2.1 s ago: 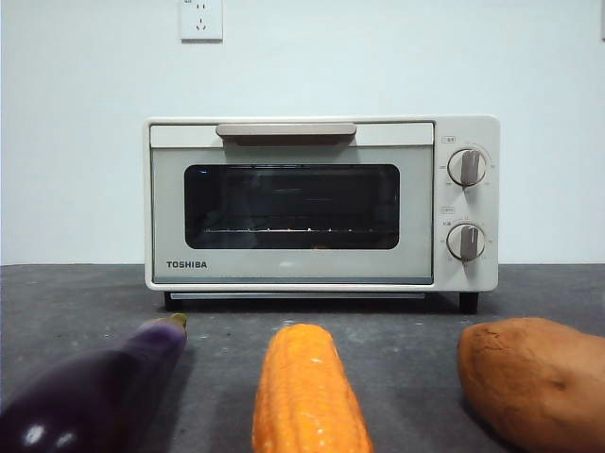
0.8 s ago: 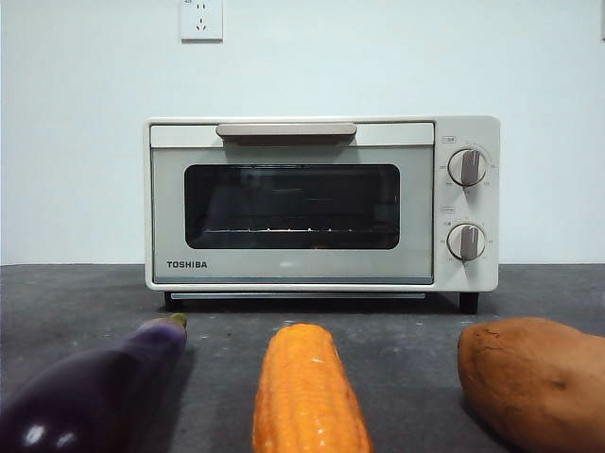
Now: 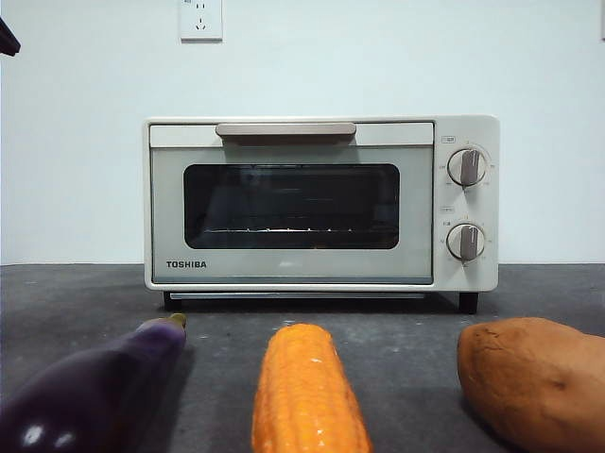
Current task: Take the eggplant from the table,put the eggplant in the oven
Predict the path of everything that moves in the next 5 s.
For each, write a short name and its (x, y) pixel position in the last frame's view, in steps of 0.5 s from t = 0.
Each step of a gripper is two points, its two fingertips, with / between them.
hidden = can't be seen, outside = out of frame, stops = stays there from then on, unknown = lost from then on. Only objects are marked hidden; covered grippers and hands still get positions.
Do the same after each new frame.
purple eggplant: (95, 396) (95, 396) (94, 396) (86, 392) (223, 204) (378, 1) hidden hidden hidden (493, 7) (344, 150)
oven door with glass window: (292, 203) (292, 203) (292, 203) (292, 203) (292, 203) (292, 203) (291, 208) (289, 218) (281, 302) stops
left gripper: (14, 55)/(20, 48) (15, 55)/(21, 48) (15, 56)/(22, 49) (15, 55)/(22, 49) (51, 40)/(57, 33) (159, 40)/(165, 34) (239, 89)/(245, 84) (245, 153)/(252, 149) (248, 163)/(256, 160) (147, 147)/(153, 142) (46, 251)/(54, 244)
right gripper: outside (257, 4)/(321, 70) (94, 217)/(221, 261) (41, 377)/(144, 392) (43, 326)/(137, 326) outside outside outside outside outside (314, 159)/(307, 169)

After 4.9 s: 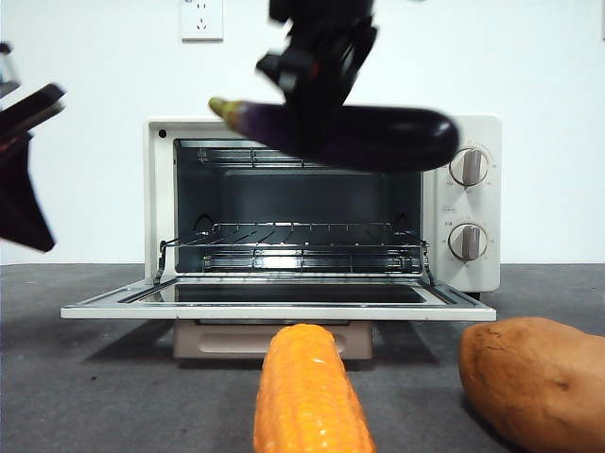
purple eggplant: (346, 136) (337, 205) (354, 213) (354, 213) (354, 213) (355, 212) (356, 204) (342, 205) stops
oven door with glass window: (281, 302) (281, 302) (281, 302) (281, 302) (281, 302) (283, 297) (292, 253) (296, 202) stops
left gripper: (46, 251)/(54, 244) (44, 250)/(52, 243) (45, 251)/(53, 243) (51, 293)/(59, 285) (72, 345)/(80, 337) (100, 343)/(108, 334) (133, 291)/(139, 282) (159, 151)/(162, 145) (157, 108)/(160, 102) (92, 82)/(98, 75) (10, 121)/(15, 115)
right gripper: (314, 146)/(306, 157) (317, 206)/(310, 217) (317, 194)/(295, 218) (319, 50)/(308, 61) outside outside outside outside outside outside outside

